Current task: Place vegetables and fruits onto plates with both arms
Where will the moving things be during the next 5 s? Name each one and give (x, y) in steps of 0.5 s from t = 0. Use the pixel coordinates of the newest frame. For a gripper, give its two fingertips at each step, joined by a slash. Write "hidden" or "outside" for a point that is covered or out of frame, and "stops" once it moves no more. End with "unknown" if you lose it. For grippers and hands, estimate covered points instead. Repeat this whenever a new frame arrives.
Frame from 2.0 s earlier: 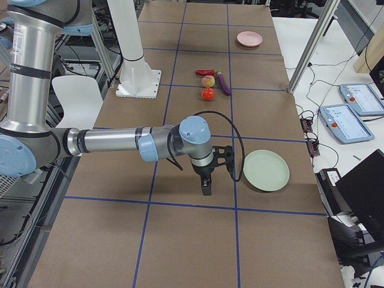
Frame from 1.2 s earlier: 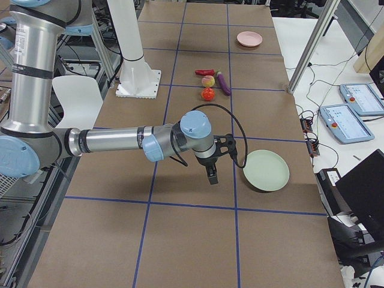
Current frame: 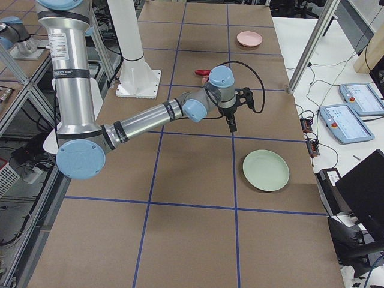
red pomegranate: hidden (208, 94) (208, 94) (208, 94) (211, 94) (217, 95) (222, 95) (237, 116) (249, 148) (259, 173) (261, 174)
robot's left gripper: outside outside/(225, 1) outside/(225, 4) (228, 0)/(224, 4) (228, 0)/(224, 4) (228, 0)/(224, 4) (229, 1)/(226, 5) (233, 8)/(230, 12) (233, 9)/(230, 13) (234, 13)/(231, 17) (228, 37)/(227, 43)
robot's right gripper: (228, 115)/(233, 131) (225, 94)/(226, 107) (219, 84)/(219, 94) (214, 87)/(214, 97) (209, 91)/(209, 100) (208, 92)/(208, 100) (222, 92)/(222, 100) (240, 107)/(243, 117) (255, 143)/(261, 155) (259, 168)/(265, 181) (266, 161)/(271, 176)

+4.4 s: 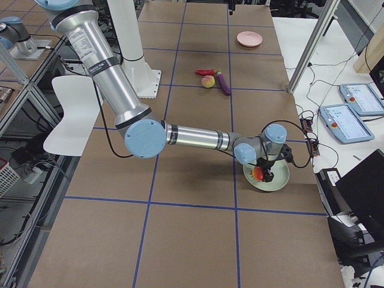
red chili pepper: (205, 73) (205, 73) (205, 73) (205, 73) (205, 73) (210, 69) (218, 62) (227, 54) (238, 40) (244, 35) (246, 37)
robot's left gripper: (233, 12)/(231, 16) (231, 31)/(229, 36) (218, 56)/(217, 63) (211, 65)/(209, 72) (209, 70)/(208, 75) (209, 73)/(208, 75) (215, 68)/(215, 70) (232, 54)/(231, 56) (244, 40)/(243, 42) (249, 31)/(247, 33) (252, 28)/(249, 32)
robot's right gripper: (259, 166)/(264, 179) (264, 162)/(270, 178) (269, 152)/(274, 168) (272, 142)/(275, 157) (271, 141)/(275, 156) (271, 136)/(275, 151) (265, 117)/(267, 132) (248, 97)/(248, 110) (230, 82)/(229, 93) (218, 74)/(215, 83) (211, 71)/(209, 81)

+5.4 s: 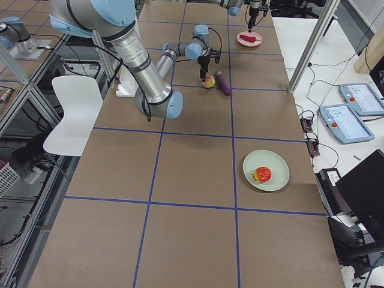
yellow-pink peach: (208, 82) (209, 82) (211, 81) (218, 86) (236, 105) (254, 123) (267, 139) (263, 146) (260, 153) stops
robot's left gripper: (253, 26)/(249, 32) (253, 26)/(249, 32) (253, 26)/(249, 32) (253, 26)/(250, 32) (253, 27)/(251, 33) (246, 41)/(246, 47) (239, 55)/(239, 61) (234, 63)/(233, 69) (232, 68)/(227, 73) (230, 71)/(221, 75) (225, 76)/(215, 79)
robot's right gripper: (206, 73)/(204, 81) (207, 76)/(206, 84) (207, 81)/(207, 88) (215, 77)/(214, 85) (232, 82)/(234, 91) (252, 106)/(256, 116) (265, 137)/(270, 150) (266, 148)/(272, 163) stops

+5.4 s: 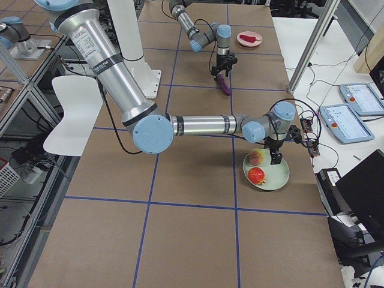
purple eggplant: (223, 83) (223, 83) (226, 80) (233, 71) (241, 61) (246, 53) (249, 47) (252, 40) stops
robot's left gripper: (226, 77)/(216, 81) (225, 78)/(216, 81) (224, 78)/(216, 81) (224, 76)/(220, 77) (232, 61)/(228, 63) (241, 41)/(239, 43) (247, 30)/(245, 33) (249, 28)/(246, 32) (250, 24)/(245, 31) (247, 15)/(243, 20) (242, 1)/(239, 6)
robot's right gripper: (266, 149)/(272, 163) (266, 149)/(272, 164) (266, 149)/(272, 163) (266, 148)/(272, 163) (266, 147)/(273, 162) (267, 144)/(273, 159) (266, 142)/(272, 157) (262, 143)/(268, 159) (257, 148)/(262, 166) (247, 166)/(252, 186) (229, 176)/(232, 198)

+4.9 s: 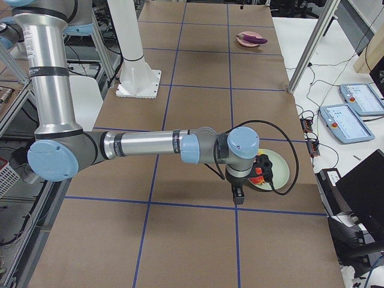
robot's left gripper: (244, 4)/(241, 9) outside outside outside stops
robot's right gripper: (233, 177)/(236, 199) (225, 169)/(228, 190) (224, 165)/(227, 186) (223, 166)/(226, 186) stops

